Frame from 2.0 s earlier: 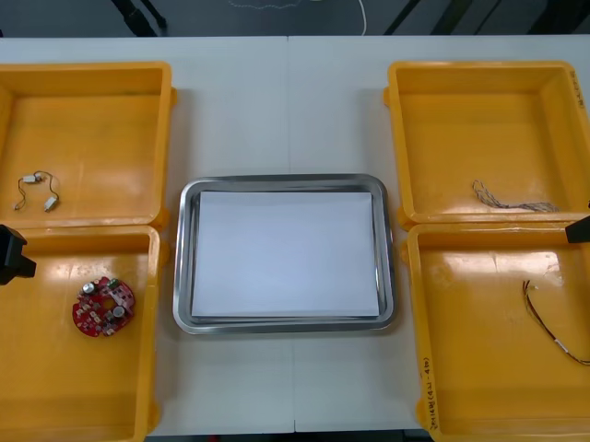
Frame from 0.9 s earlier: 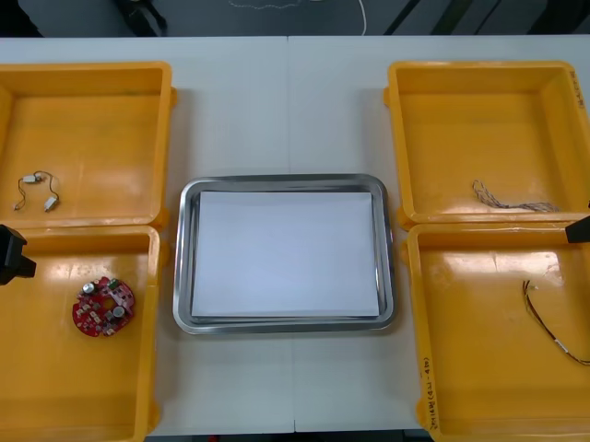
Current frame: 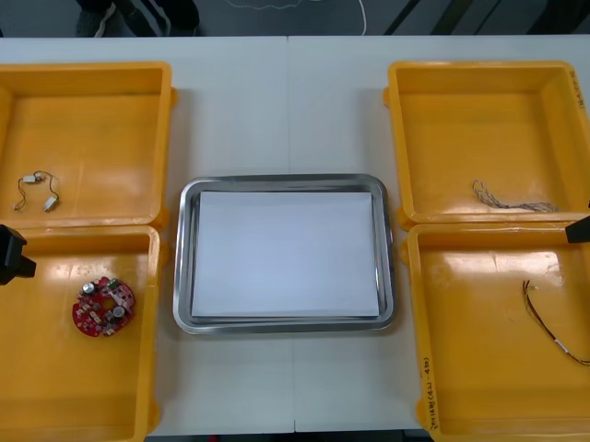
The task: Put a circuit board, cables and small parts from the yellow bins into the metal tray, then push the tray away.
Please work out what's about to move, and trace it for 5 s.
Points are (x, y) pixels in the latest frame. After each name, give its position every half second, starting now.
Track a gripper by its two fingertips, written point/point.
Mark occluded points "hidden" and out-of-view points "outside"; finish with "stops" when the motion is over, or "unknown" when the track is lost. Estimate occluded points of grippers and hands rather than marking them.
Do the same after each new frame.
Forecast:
robot's left gripper: (37, 271)/(0, 273) (37, 271)/(0, 273) (37, 271)/(0, 273) (37, 271)/(0, 273) (39, 274)/(3, 276) (51, 282)/(20, 278) (71, 302)/(47, 285) (97, 296)/(74, 279) (107, 304)/(89, 281) (115, 317)/(98, 294) (127, 324)/(109, 301)
robot's right gripper: (562, 239)/outside (562, 239)/outside (562, 239)/outside (562, 239)/outside (561, 241)/outside (588, 253)/outside outside outside (580, 312)/outside (563, 326)/(588, 312) (552, 334)/(578, 322)

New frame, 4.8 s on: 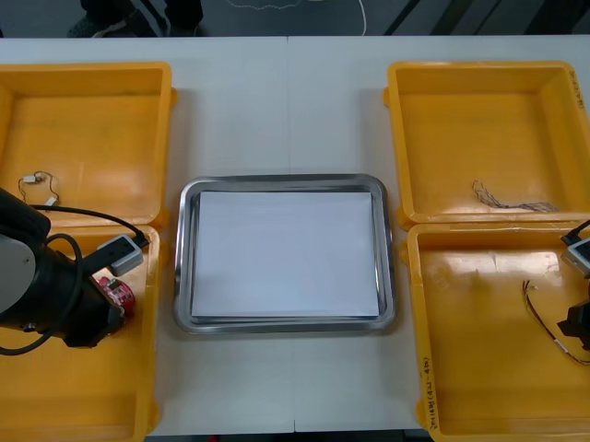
red round circuit board: (103, 307) (103, 307) (103, 307) (104, 307) (102, 307) (89, 307) (74, 308) (45, 331) (48, 336) (54, 339) (53, 341)
red, yellow and black cable: (560, 338) (560, 338) (560, 338) (560, 338) (560, 338) (561, 338) (562, 338) (567, 331) (558, 296) (544, 275) (525, 258)
robot's left gripper: (121, 325)/(103, 302) (128, 323)/(112, 301) (132, 325)/(117, 302) (132, 326)/(117, 303) (129, 318)/(124, 310) (128, 318)/(122, 310) (99, 315)/(93, 308) (66, 340)/(59, 333) (74, 340)/(67, 333) (81, 344)/(72, 336) (84, 347)/(64, 329)
robot's right gripper: (554, 328)/(581, 315) (549, 339)/(574, 326) (540, 349)/(564, 336) (538, 352)/(562, 340) (534, 356)/(558, 343) (536, 353)/(559, 340) (548, 346)/(548, 346) (557, 348)/(557, 348) (550, 308)/(551, 308) (538, 285)/(539, 285) (516, 269)/(517, 269)

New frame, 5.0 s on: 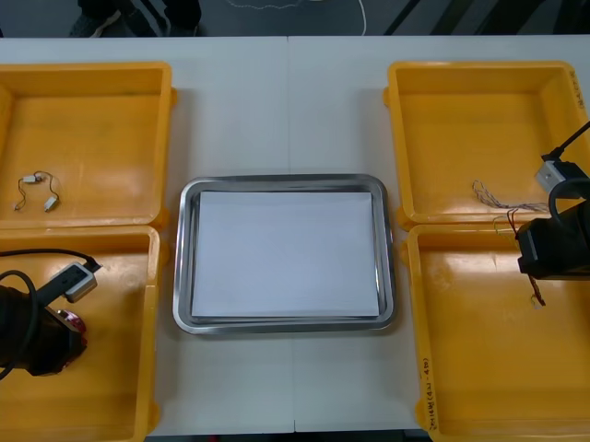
red round circuit board: (53, 341) (53, 341) (53, 341) (53, 341) (53, 341) (53, 341) (53, 341) (53, 340) (53, 339) (49, 339) (35, 343)
red, yellow and black cable: (525, 258) (501, 254) (473, 250) (459, 254) (447, 256) stops
robot's left gripper: (84, 347)/(64, 329) (55, 340)/(32, 320) (57, 315)/(33, 295) (68, 302)/(47, 284) (77, 300)/(57, 283) (77, 309)/(59, 289) (75, 319)/(59, 297) (74, 321)/(58, 300) (73, 322)/(57, 301) (65, 314)/(62, 311) (51, 317)/(49, 314)
robot's right gripper: (516, 269)/(517, 269) (493, 265)/(494, 265) (466, 263)/(467, 263) (446, 265)/(447, 265) (440, 268)/(441, 268) stops

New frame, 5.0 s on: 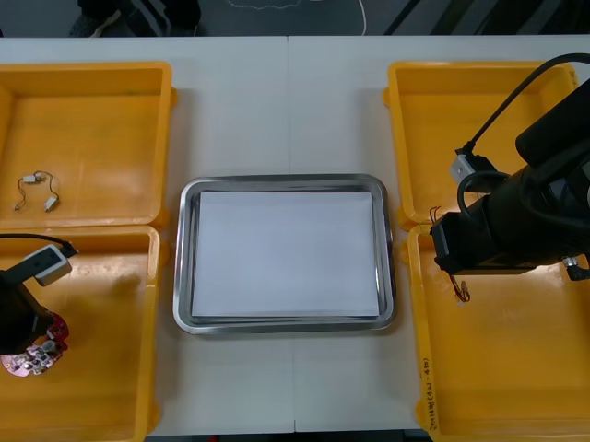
red round circuit board: (35, 343) (24, 318) (47, 281) (96, 258) (169, 250) (210, 266) (235, 278) (231, 284) (228, 290) stops
robot's left gripper: (51, 317)/(49, 314) (36, 291)/(33, 288) (49, 252)/(44, 249) (96, 231)/(90, 230) (170, 225)/(165, 223) (210, 245)/(205, 244) (235, 258)/(230, 256) (235, 258)/(232, 255) (232, 269)/(229, 267) (232, 274)/(227, 270) (242, 278)/(219, 262)

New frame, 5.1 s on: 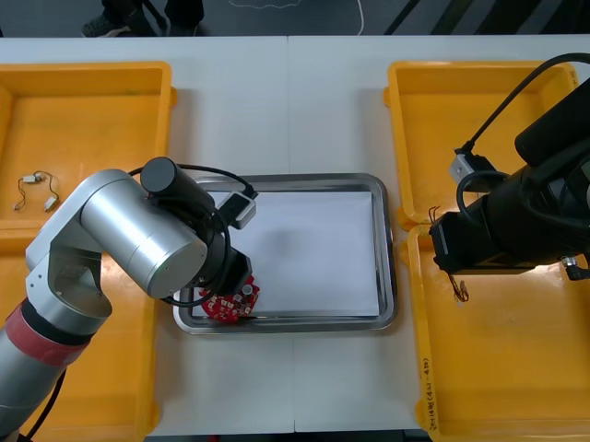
red, yellow and black cable: (446, 255) (442, 244) (405, 251) (369, 257) (344, 267) (327, 279) (315, 286) stops
robot's left gripper: (242, 277)/(219, 261) (230, 272)/(205, 254) (210, 228)/(181, 211) (198, 196)/(170, 179) (131, 173)/(101, 163) (83, 153)/(52, 150) (61, 145)/(28, 147) (44, 154)/(13, 153) (38, 156)/(10, 148) (37, 171)/(11, 161) (41, 186)/(16, 176)
robot's right gripper: (438, 266)/(439, 266) (436, 258)/(437, 258) (407, 257)/(407, 256) (367, 263)/(368, 262) (344, 272)/(345, 271) (321, 287)/(321, 286) (324, 290)/(324, 289) (321, 294)/(321, 293) (319, 306)/(323, 280) (322, 295)/(330, 267) (365, 255)/(373, 227)

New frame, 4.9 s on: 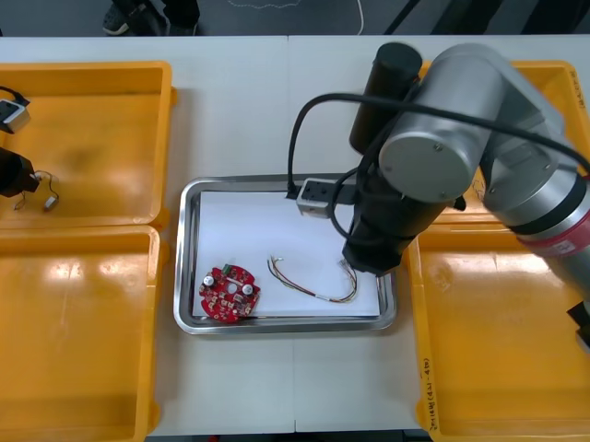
short cable with white connectors: (37, 188) (37, 188) (37, 188) (37, 188) (38, 192) (38, 196) (39, 201) stops
robot's left gripper: (41, 185)/(16, 175) (42, 181)/(16, 170) (46, 180)/(20, 170) (55, 185)/(30, 176) (54, 185)/(32, 177) (43, 181)/(43, 181) (49, 183)/(37, 178) (60, 197)/(36, 189) (43, 186)/(14, 184) (41, 204)/(12, 201) (46, 209)/(17, 206)
robot's right gripper: (355, 268)/(363, 240) (407, 224)/(417, 197) (450, 196)/(465, 174) (485, 183)/(507, 167) (487, 177)/(510, 163) (483, 176)/(505, 163) (478, 190)/(501, 179) (469, 195)/(491, 183) (463, 203)/(485, 191) stops

